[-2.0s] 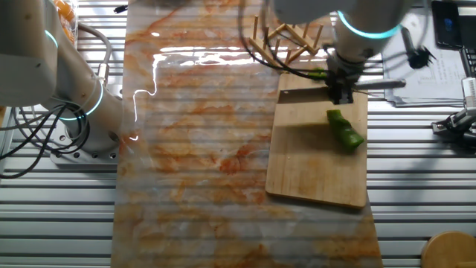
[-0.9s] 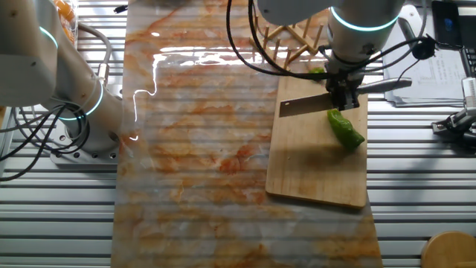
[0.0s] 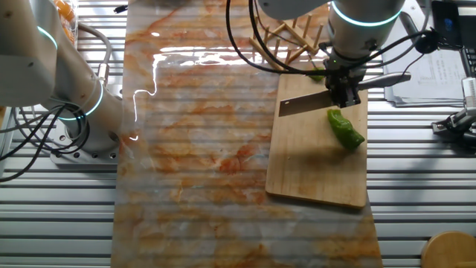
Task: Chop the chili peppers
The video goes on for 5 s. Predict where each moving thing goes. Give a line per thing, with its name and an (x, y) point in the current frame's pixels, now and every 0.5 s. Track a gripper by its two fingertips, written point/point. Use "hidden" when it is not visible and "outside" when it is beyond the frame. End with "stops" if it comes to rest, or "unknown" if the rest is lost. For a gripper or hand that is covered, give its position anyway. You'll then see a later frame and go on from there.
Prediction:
steel kitchen knife: (342, 94) (341, 93) (341, 93) (341, 96) (341, 100) (347, 102) (353, 104) (358, 103) (354, 105) (351, 106) (348, 108)
gripper: (335, 102)/(335, 103) (335, 102)/(335, 102) (334, 102)/(334, 102) (333, 102)/(333, 103) (334, 109)/(335, 109) (339, 113)/(339, 114) (348, 111)/(348, 112) (350, 113)/(350, 113) (346, 113)/(346, 114) (345, 115)/(345, 116) (340, 116)/(340, 116)

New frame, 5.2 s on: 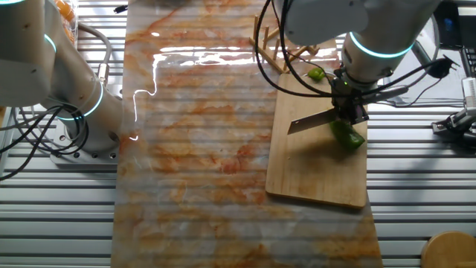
steel kitchen knife: (347, 109) (346, 110) (346, 112) (346, 112) (349, 112) (347, 113) (332, 114) (335, 114) (345, 114) (345, 113) (333, 113)
green chili pepper: (344, 130) (345, 131) (345, 131) (346, 132) (349, 131) (349, 131) (340, 130) (343, 130) (353, 132) (354, 142) (347, 150)
gripper: (340, 117)/(340, 118) (339, 119)/(339, 120) (339, 120)/(339, 120) (341, 120)/(341, 120) (346, 119)/(346, 120) (337, 121)/(337, 122) (322, 122)/(323, 122) (330, 121)/(330, 122) (339, 122)/(339, 123) (334, 123)/(334, 123) (325, 120)/(325, 120)

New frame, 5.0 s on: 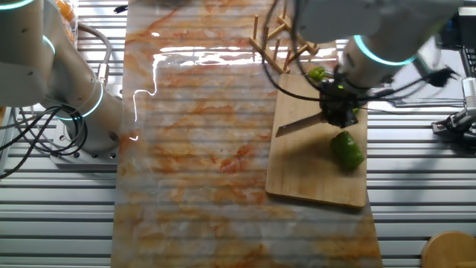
steel kitchen knife: (333, 113) (338, 112) (347, 118) (355, 124) (360, 128) (359, 129) (363, 130) (367, 131) (368, 133) (366, 137) (363, 141)
gripper: (325, 120)/(325, 120) (330, 120)/(330, 120) (349, 123)/(349, 124) (350, 134)/(350, 134) (351, 135)/(351, 136) (349, 137)/(349, 137) (349, 137)/(349, 137) (361, 138)/(361, 139) (359, 143)/(359, 144) (359, 146)/(359, 146) (354, 151)/(354, 151)

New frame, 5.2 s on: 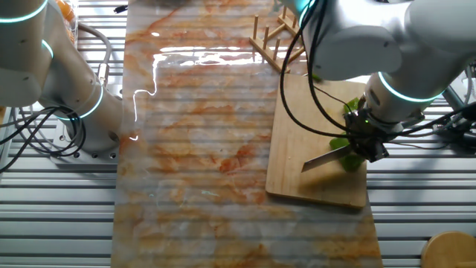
steel kitchen knife: (361, 142) (365, 142) (365, 143) (358, 148) (360, 148) (362, 149) (357, 149) (354, 149) (357, 147) (353, 147) (346, 146)
green chili pepper: (347, 153) (349, 151) (349, 150) (346, 152) (346, 151) (347, 151) (341, 151) (337, 151) (342, 150) (339, 151) (332, 150)
gripper: (354, 151)/(354, 151) (357, 150)/(357, 151) (359, 150)/(359, 151) (350, 154)/(350, 155) (351, 156)/(351, 156) (355, 156)/(355, 156) (350, 157)/(350, 157) (342, 158)/(343, 159) (350, 155)/(350, 155) (343, 156)/(344, 156) (338, 156)/(338, 156)

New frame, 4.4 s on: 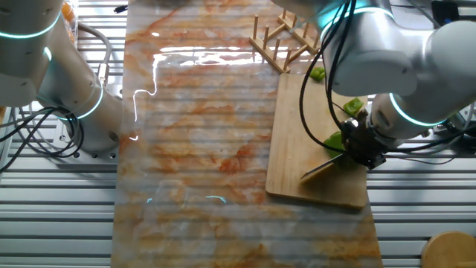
steel kitchen knife: (355, 147) (345, 147) (352, 144) (358, 141) (352, 141) (344, 142) (350, 142) (351, 140) (349, 139) (346, 137) (344, 131)
green chili pepper: (341, 150) (330, 151) (337, 148) (345, 145) (338, 146) (328, 148) (334, 143) (336, 142) (335, 143) (332, 142) (329, 139)
gripper: (344, 155)/(344, 156) (338, 156)/(338, 156) (346, 153)/(347, 153) (357, 147)/(357, 147) (340, 151)/(340, 151) (335, 151)/(336, 152) (345, 150)/(345, 150) (346, 148)/(347, 149) (344, 149)/(344, 149) (337, 145)/(338, 146) (336, 137)/(337, 137)

